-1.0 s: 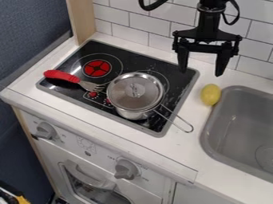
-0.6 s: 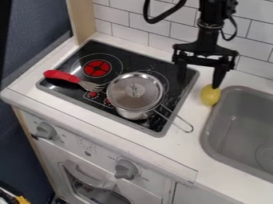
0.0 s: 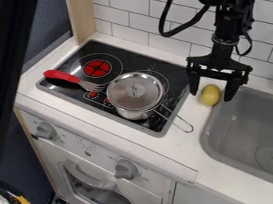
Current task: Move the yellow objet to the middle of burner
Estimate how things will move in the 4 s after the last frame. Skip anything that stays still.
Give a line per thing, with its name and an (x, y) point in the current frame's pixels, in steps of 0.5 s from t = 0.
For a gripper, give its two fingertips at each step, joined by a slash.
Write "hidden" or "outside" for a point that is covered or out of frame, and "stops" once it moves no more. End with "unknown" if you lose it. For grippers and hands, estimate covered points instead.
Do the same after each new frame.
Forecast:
yellow lemon: (211, 95) (205, 92) (190, 77) (175, 62) (145, 57) (124, 57) (117, 63) (116, 68) (114, 68)
black robot gripper: (193, 95)/(227, 101) (192, 98)/(216, 101) (177, 84)/(201, 86) (162, 70)/(187, 71) (134, 65)/(157, 64) (115, 65)/(136, 63) (108, 71)/(129, 69) (107, 76)/(130, 73) (105, 77)/(131, 73)

